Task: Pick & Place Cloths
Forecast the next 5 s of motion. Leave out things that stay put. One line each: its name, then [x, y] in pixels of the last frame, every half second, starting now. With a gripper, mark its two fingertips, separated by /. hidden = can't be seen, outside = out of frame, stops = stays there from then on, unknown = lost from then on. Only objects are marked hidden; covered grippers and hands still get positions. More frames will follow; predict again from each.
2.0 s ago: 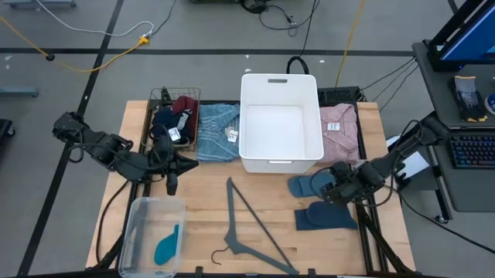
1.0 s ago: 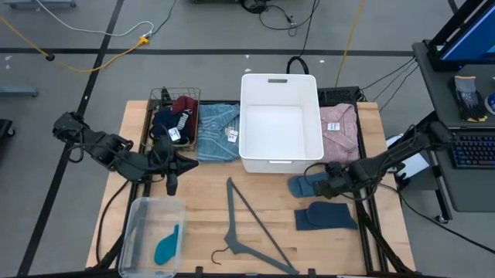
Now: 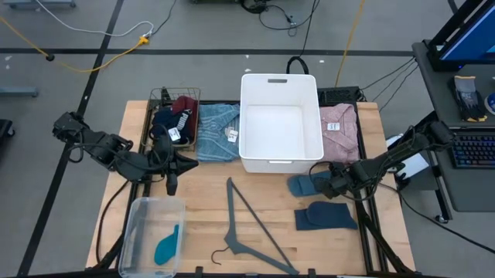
steel blue socks: [311, 184] [308, 188] [300, 192] [288, 195] [273, 191] [266, 185] [249, 188] [243, 193] [243, 197] [243, 198] [236, 202]
robot's left gripper: [199, 163]/[200, 164] [199, 163]/[200, 164] [199, 163]/[200, 164] [200, 163]/[200, 164] [205, 163]/[205, 164] [224, 160]/[225, 168] [243, 165]/[242, 181] [248, 172]/[246, 189] [247, 183]/[242, 199] [250, 186]/[246, 199] [243, 200]/[243, 201]
robot's right gripper: [326, 190]/[330, 191] [325, 196]/[326, 196] [318, 196]/[318, 196] [298, 200]/[298, 200] [283, 193]/[283, 193] [275, 189]/[275, 189] [257, 192]/[257, 192] [248, 191]/[248, 191] [246, 187]/[246, 187] [246, 186]/[246, 186] [250, 194]/[250, 193]

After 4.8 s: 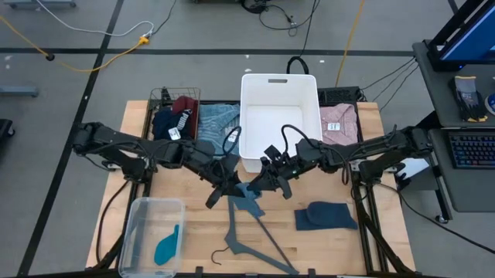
steel blue socks: [244, 199] [222, 206] [191, 211] [157, 215] [155, 225] [161, 232] stops
robot's left gripper: [248, 196]/[248, 197] [227, 205]/[227, 205] [193, 207]/[193, 207] [162, 213]/[162, 213] [158, 222]/[158, 223] [159, 227]/[160, 227] [158, 229]/[160, 230] [156, 224]/[164, 231] [159, 215]/[164, 221] [172, 195]/[172, 195] [186, 175]/[186, 175]
robot's right gripper: [247, 187]/[247, 187] [255, 200]/[253, 198] [256, 188]/[256, 187] [260, 179]/[260, 179] [259, 176]/[259, 176] [259, 174]/[259, 174] [259, 174]/[259, 174] [259, 175]/[259, 175] [264, 183]/[264, 183] [281, 201]/[281, 201] [304, 213]/[304, 213]

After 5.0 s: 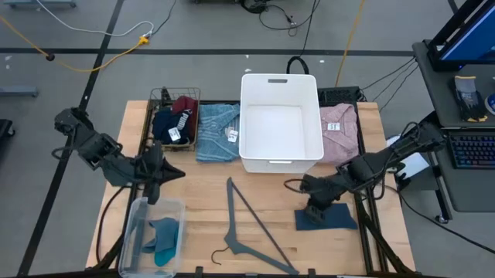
navy socks: [325, 216] [325, 216] [325, 216] [325, 216] [325, 216] [324, 219] [322, 222] [316, 221] [290, 219] [271, 209] [258, 189]
robot's left gripper: [186, 175]/[186, 175] [189, 167]/[189, 167] [189, 167]/[189, 167] [189, 167]/[189, 168] [189, 166]/[189, 167] [189, 167]/[189, 167] [189, 166]/[189, 167] [189, 166]/[189, 167] [189, 167]/[189, 168] [192, 166]/[192, 167] [204, 162]/[204, 165]
robot's right gripper: [304, 213]/[304, 213] [332, 219]/[332, 218] [335, 219]/[341, 215] [334, 216]/[347, 212] [328, 217]/[341, 216] [323, 220]/[335, 222] [327, 218]/[335, 220] [327, 219]/[328, 219] [296, 222]/[296, 222] [280, 213]/[280, 213] [269, 193]/[269, 193]

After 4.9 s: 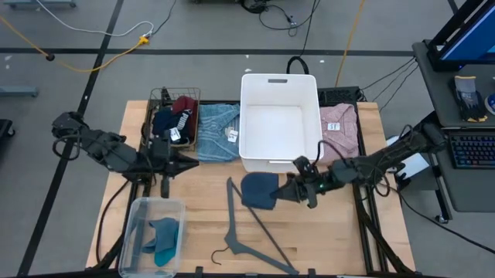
navy socks: [259, 190] [253, 185] [247, 179] [250, 181] [251, 183] [250, 186] [249, 190] [225, 200] [201, 209] [171, 225] [155, 234]
robot's left gripper: [200, 162]/[200, 163] [221, 160]/[221, 172] [243, 159]/[243, 177] [254, 165]/[252, 182] [260, 169]/[257, 185] [262, 180]/[259, 190] [257, 189]/[256, 190] [233, 192]/[232, 193] [209, 204]/[209, 205] [186, 223]/[186, 224] [160, 226]/[160, 226]
robot's right gripper: [270, 196]/[270, 196] [263, 184]/[263, 184] [257, 184]/[257, 184] [257, 184]/[257, 183] [257, 185]/[257, 185] [257, 185]/[257, 185] [260, 191]/[259, 190] [269, 207]/[267, 205] [270, 200]/[270, 200] [282, 178]/[282, 178] [287, 172]/[287, 172]

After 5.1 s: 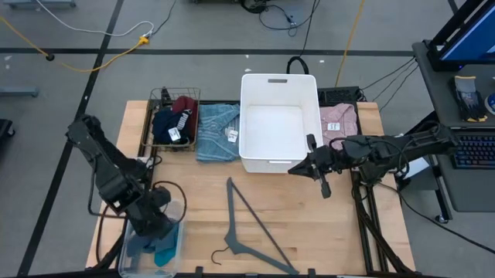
navy socks: [152, 236] [157, 237] [159, 237] stops
robot's left gripper: [160, 225]/[161, 226] [164, 221]/[165, 221] [164, 224]/[166, 226] [158, 226]/[167, 235] [161, 216]/[171, 223] [189, 175]/[197, 186] [207, 140]/[212, 154] [212, 144]/[218, 156] [217, 151]/[220, 163] stops
robot's right gripper: [288, 172]/[288, 172] [288, 172]/[288, 172] [288, 172]/[288, 172] [288, 172]/[288, 172] [288, 172]/[288, 172] [288, 171]/[288, 171] [294, 168]/[294, 168] [301, 165]/[301, 165] [299, 159]/[299, 159] stops

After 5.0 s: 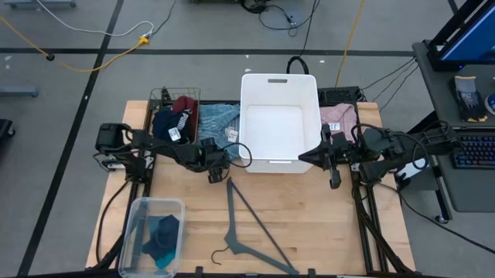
light blue striped shirt: [218, 133] [219, 134] [218, 145] [217, 157] [215, 170] [213, 171] [210, 170] [218, 139] [225, 109] [237, 85] [268, 87]
robot's left gripper: [218, 153]/[220, 165] [219, 162]/[220, 167] [218, 176]/[218, 176] [212, 179]/[212, 180] [211, 196]/[211, 196] [209, 186]/[209, 186] [200, 163]/[200, 163] [189, 126]/[189, 126] [176, 62]/[176, 62] [223, 49]/[223, 49] [265, 50]/[265, 50]
robot's right gripper: [298, 157]/[298, 157] [298, 157]/[298, 157] [298, 157]/[298, 157] [298, 157]/[298, 157] [298, 157]/[298, 157] [297, 158]/[297, 158] [297, 159]/[297, 159] [297, 158]/[297, 158] [296, 155]/[296, 155] [296, 154]/[296, 154] [300, 171]/[300, 171]

